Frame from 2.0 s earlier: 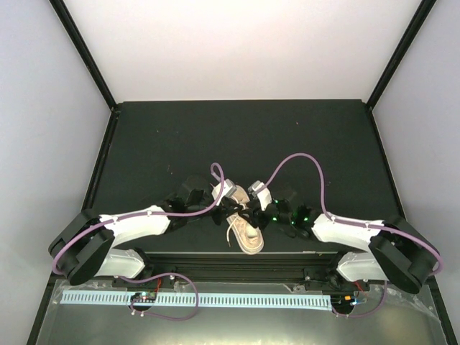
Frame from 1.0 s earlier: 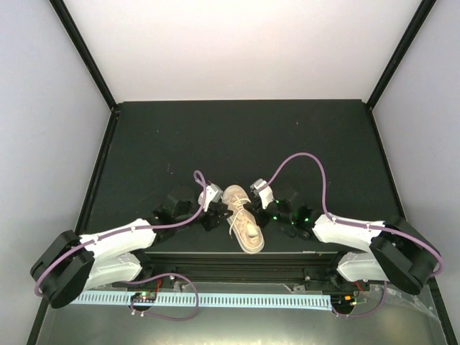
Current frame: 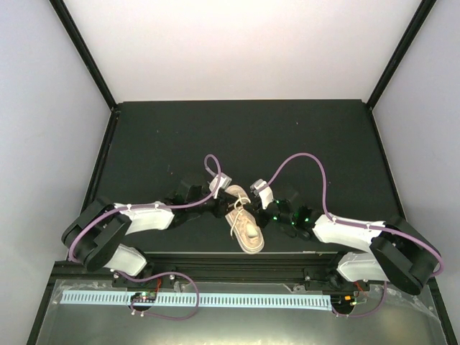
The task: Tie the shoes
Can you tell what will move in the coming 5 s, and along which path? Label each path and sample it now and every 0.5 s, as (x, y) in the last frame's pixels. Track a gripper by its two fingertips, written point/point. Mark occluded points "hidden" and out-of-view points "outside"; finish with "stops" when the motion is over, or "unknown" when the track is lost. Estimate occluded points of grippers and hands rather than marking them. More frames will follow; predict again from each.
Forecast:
robot's left gripper: (237, 200)/(241, 203) (241, 206)/(244, 210) (245, 209)/(247, 211) (241, 203)/(242, 203) (238, 201)/(238, 201) (238, 201)/(238, 201) (230, 198)/(231, 198) (217, 193)/(217, 193) (217, 205)/(217, 206) stops
robot's right gripper: (244, 206)/(244, 206) (244, 206)/(244, 206) (246, 205)/(246, 205) (243, 205)/(250, 200) (247, 196)/(264, 187) (232, 193)/(246, 187) (243, 192)/(243, 192) (259, 199)/(260, 199) (248, 202)/(250, 199) (244, 192)/(254, 185) (231, 203)/(239, 194)

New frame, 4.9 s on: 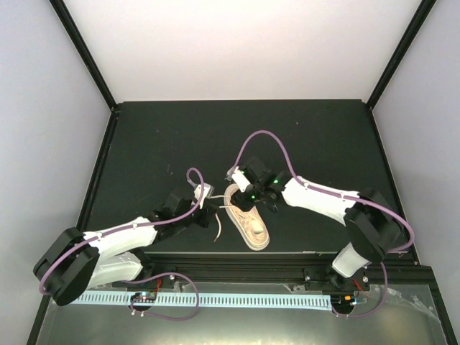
robot's left gripper: (217, 208)/(218, 208) (218, 208)/(219, 209) (219, 208)/(219, 208) (223, 207)/(223, 207) (228, 195)/(228, 195) (237, 183)/(238, 184) (239, 186)/(239, 187) (240, 187)/(241, 189) (234, 215)/(240, 220) (237, 223)/(243, 227) (240, 222)/(241, 222)
robot's right gripper: (232, 202)/(240, 194) (229, 200)/(236, 191) (236, 188)/(236, 188) (266, 172)/(266, 172) (242, 216)/(242, 216) (221, 231)/(233, 213) (243, 192)/(254, 184) (242, 193)/(242, 192) (251, 189)/(251, 189) (251, 188)/(251, 188) (256, 186)/(256, 186)

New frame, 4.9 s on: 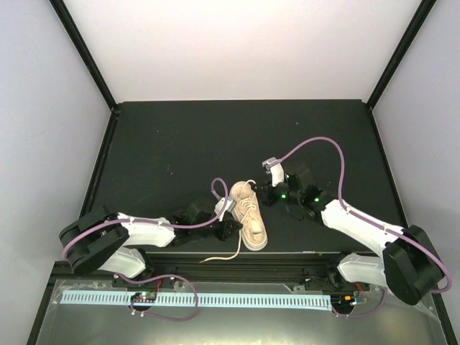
robot's left gripper: (241, 225)/(242, 226) (232, 214)/(232, 214) (223, 219)/(224, 219) (235, 211)/(235, 212) (238, 207)/(239, 207) (240, 207)/(240, 208) (241, 208)/(241, 208) (224, 196)/(238, 205) (210, 195)/(225, 202) (221, 198)/(221, 199) (229, 216)/(229, 216)
robot's right gripper: (252, 187)/(252, 187) (275, 193)/(275, 193) (294, 209)/(294, 209) (284, 185)/(284, 185) (224, 184)/(230, 181) (246, 200)/(255, 195) (243, 207)/(246, 203) (245, 203)/(245, 203) stops

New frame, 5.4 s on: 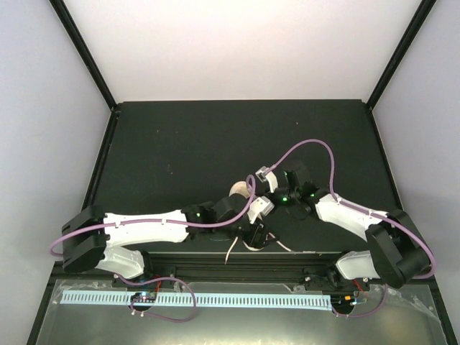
robot's left gripper: (268, 228)/(278, 237) (249, 227)/(265, 239) (243, 228)/(255, 238) (229, 220)/(242, 230) (229, 194)/(239, 201) (237, 196)/(241, 201) (239, 206)/(243, 211) (243, 204)/(245, 207) stops
robot's right gripper: (247, 201)/(247, 201) (247, 201)/(247, 201) (247, 201)/(247, 201) (247, 200)/(247, 200) (246, 202)/(246, 202) (246, 203)/(246, 203) (245, 203)/(245, 203) (245, 203)/(245, 203) (246, 203)/(254, 196) (254, 229)/(261, 225) (259, 223)/(259, 223)

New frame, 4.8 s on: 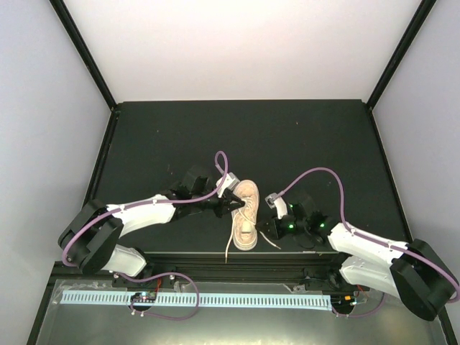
robot's left gripper: (243, 203)/(244, 204) (243, 208)/(243, 208) (240, 220)/(242, 224) (225, 208)/(234, 217) (231, 204)/(239, 209) (234, 207)/(239, 210) (239, 206)/(240, 206) (240, 205)/(240, 206) (240, 207)/(240, 207) (241, 212)/(241, 212) (230, 200)/(236, 205)
robot's right gripper: (256, 227)/(257, 226) (261, 210)/(261, 210) (248, 200)/(248, 200) (250, 209)/(250, 209) (251, 209)/(251, 209) (250, 210)/(250, 210) (250, 207)/(250, 207) (244, 208)/(244, 208) stops

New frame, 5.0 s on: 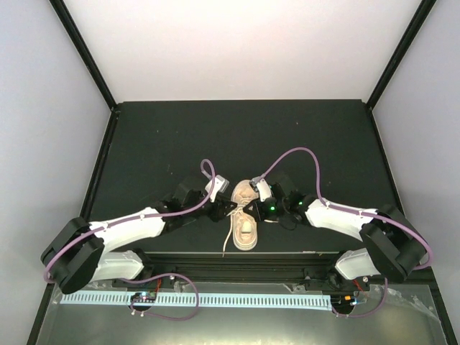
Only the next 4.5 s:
robot's left gripper: (230, 200)/(236, 205) (226, 202)/(233, 205) (227, 204)/(233, 206) (235, 204)/(240, 206) (237, 206)/(242, 208) (239, 207)/(244, 209) stops

